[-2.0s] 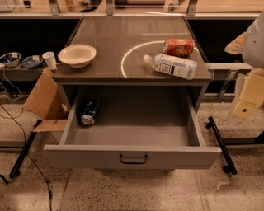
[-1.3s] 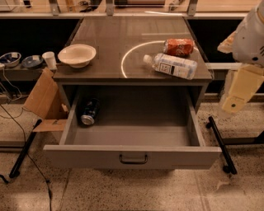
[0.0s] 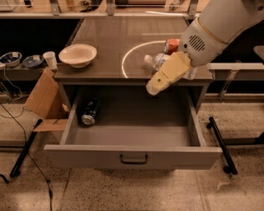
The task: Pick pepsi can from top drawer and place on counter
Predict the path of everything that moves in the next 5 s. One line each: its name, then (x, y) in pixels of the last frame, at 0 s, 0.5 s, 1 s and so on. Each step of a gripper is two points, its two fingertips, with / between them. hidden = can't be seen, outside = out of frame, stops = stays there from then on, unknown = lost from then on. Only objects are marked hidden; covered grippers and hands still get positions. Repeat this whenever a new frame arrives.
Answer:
robot gripper with yellow fingers: (151, 92)/(189, 71) (139, 87)/(189, 77) (138, 86)/(189, 77) (133, 86)/(183, 80) (118, 81)/(167, 82) (99, 76)/(149, 85) (73, 77)/(125, 91) (70, 80)/(121, 94) (72, 88)/(120, 101) (76, 100)/(121, 112) (80, 105)/(122, 118)

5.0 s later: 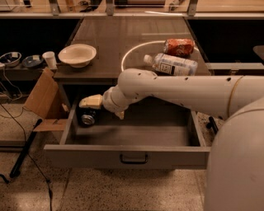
robot gripper with yellow fingers: (80, 105)/(122, 118) (79, 106)/(120, 120) (74, 106)/(115, 120) (71, 106)/(112, 119) (73, 103)/(114, 117) (75, 103)/(117, 115) (76, 102)/(118, 113) (75, 105)/(118, 112) (73, 108)/(115, 113) (72, 108)/(113, 113) (73, 108)/(111, 114)

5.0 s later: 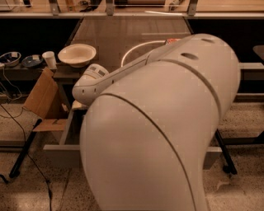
robot gripper with yellow fingers: (73, 108)/(111, 114) (76, 106)/(111, 113) (78, 107)/(110, 114) (80, 109)/(105, 114) (80, 110)/(101, 114) (81, 111)/(100, 114) (81, 111)/(99, 114) (82, 111)/(99, 114) (85, 111)/(102, 114) (93, 110)/(111, 112) (102, 109)/(120, 110)

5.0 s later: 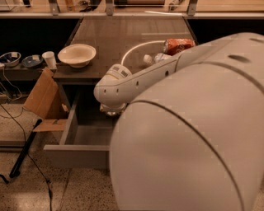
blue pepsi can: (111, 105) (116, 104) (120, 104) (121, 106) (121, 105) (122, 101) (123, 93) (121, 84) (114, 75) (104, 70) (105, 64)
robot gripper with yellow fingers: (102, 109)/(120, 110) (106, 109)/(125, 110) (110, 110)/(129, 111) (111, 113)/(131, 114) (112, 112)/(133, 114) (113, 109)/(134, 110) (114, 102)/(136, 103) (113, 94)/(136, 95) (105, 84)/(129, 85) (95, 80)/(119, 81) (93, 73)/(117, 74)

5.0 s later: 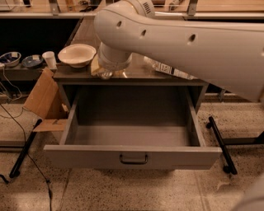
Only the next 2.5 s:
blue pepsi can: (105, 64) (110, 62) (115, 60) (120, 58) (125, 59) (127, 62)
robot gripper with yellow fingers: (93, 73)/(117, 74) (98, 70)/(122, 71) (104, 67)/(126, 69) (109, 65)/(131, 67) (114, 65)/(135, 67) (103, 61)/(149, 69)

